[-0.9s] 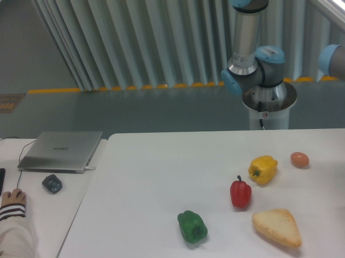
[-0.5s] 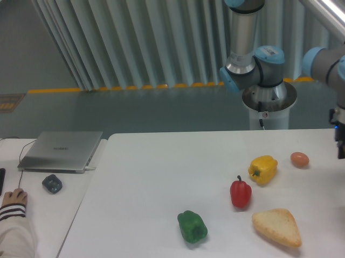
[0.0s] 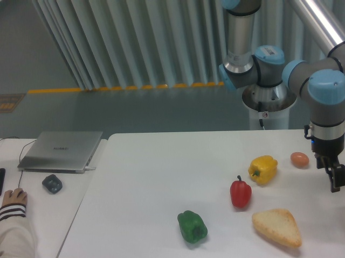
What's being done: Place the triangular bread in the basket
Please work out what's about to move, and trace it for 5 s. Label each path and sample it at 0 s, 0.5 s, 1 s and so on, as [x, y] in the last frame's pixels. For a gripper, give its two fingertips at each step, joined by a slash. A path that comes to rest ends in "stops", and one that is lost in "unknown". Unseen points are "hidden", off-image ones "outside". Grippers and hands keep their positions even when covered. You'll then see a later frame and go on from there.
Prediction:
triangular bread: [279, 227] [279, 227] [279, 227] [279, 228] [279, 228] [279, 225] [292, 214] [322, 198] hidden hidden hidden
gripper: [335, 190]/[321, 168] [312, 206]/[299, 185] [289, 226]/[277, 204] [285, 223]/[275, 201] [286, 225]/[276, 206] [283, 218]/[281, 214] [291, 209]/[289, 207] [325, 192]/[323, 190] outside outside outside

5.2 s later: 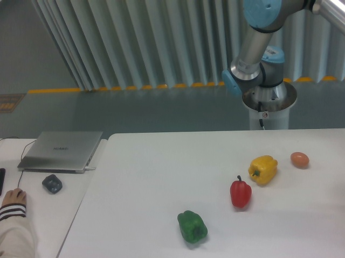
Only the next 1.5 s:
gripper: outside outside outside [340, 185]/[326, 161]

